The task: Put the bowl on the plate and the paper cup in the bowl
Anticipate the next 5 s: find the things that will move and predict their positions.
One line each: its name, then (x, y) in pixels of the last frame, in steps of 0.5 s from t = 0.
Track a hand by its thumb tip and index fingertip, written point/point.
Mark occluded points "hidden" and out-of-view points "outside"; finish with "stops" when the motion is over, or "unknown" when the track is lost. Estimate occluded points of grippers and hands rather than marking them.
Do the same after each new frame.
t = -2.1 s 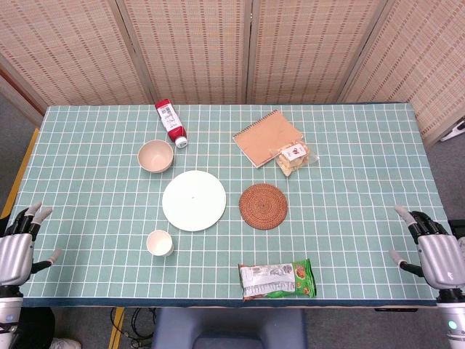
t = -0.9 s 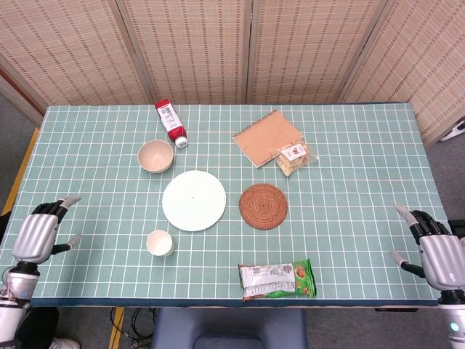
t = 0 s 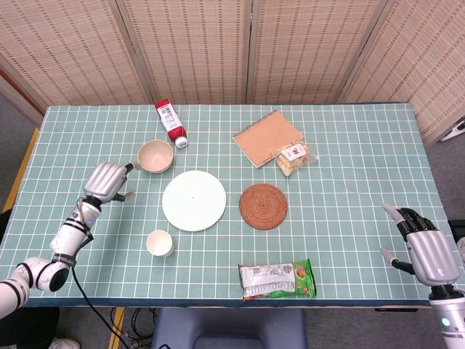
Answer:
beige bowl: (155, 156) (155, 156) (155, 156) (156, 156) (158, 155) (168, 158) (187, 175) (196, 194) stops
left hand: (134, 193)/(140, 167) (142, 181)/(147, 161) (146, 175)/(149, 160) (150, 173)/(152, 162) (153, 171)/(155, 163) (159, 173)/(161, 165) (174, 190)/(176, 182) (179, 207)/(189, 194) (169, 206)/(189, 182) (155, 213)/(176, 181) (149, 236)/(172, 199)

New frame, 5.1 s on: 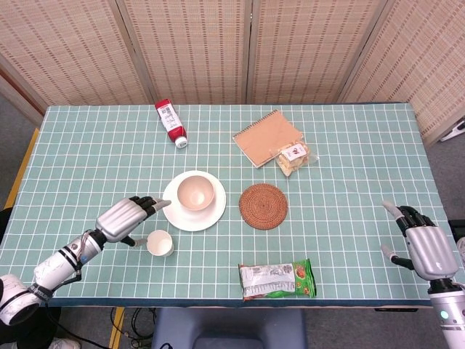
white paper cup: (160, 243) (160, 243) (160, 243) (160, 243) (162, 234) (166, 211) (177, 195) (190, 190) (194, 190) stops
left hand: (147, 241)/(171, 202) (143, 260)/(177, 227) (148, 262)/(177, 233) (155, 255)/(175, 235) (161, 242)/(174, 225) (166, 218)/(177, 202) (177, 202)/(188, 184) (189, 197)/(200, 179) (188, 199)/(202, 173) (169, 197)/(182, 162) (126, 199)/(130, 160)

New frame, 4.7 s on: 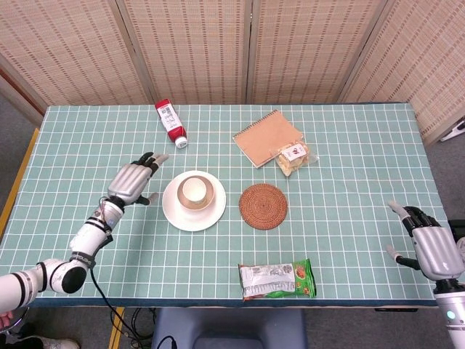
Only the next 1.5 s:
left hand: (158, 194)/(169, 156) (105, 203)/(105, 163) (73, 232)/(68, 191) (62, 250)/(55, 209)
right hand: (387, 246)/(389, 202) (379, 241)/(381, 198) (378, 240)/(379, 198) (381, 241)/(383, 198)

